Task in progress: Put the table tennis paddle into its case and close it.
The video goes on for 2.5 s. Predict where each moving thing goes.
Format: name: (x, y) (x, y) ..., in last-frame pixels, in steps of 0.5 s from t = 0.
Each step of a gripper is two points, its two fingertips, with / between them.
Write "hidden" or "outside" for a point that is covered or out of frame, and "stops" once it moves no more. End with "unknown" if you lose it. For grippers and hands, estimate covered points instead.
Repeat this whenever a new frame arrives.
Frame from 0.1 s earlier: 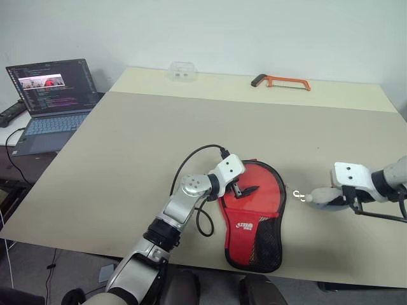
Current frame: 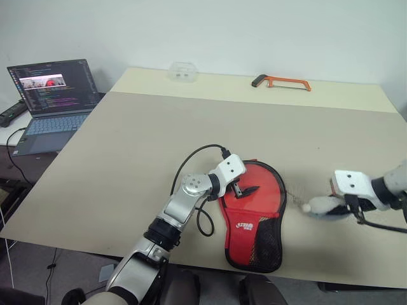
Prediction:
blue-grey and white plush keychain: (326, 208) (321, 242) (317, 275) (312, 302) (303, 250) (304, 231)
left gripper: (259, 187)/(245, 172) (258, 187)/(245, 172) (257, 187)/(245, 172) (256, 187)/(245, 172) (255, 187)/(244, 172) (240, 198)/(230, 173)
right gripper: (321, 214)/(316, 203) outside outside outside (304, 261)/(297, 239) (313, 238)/(301, 205)

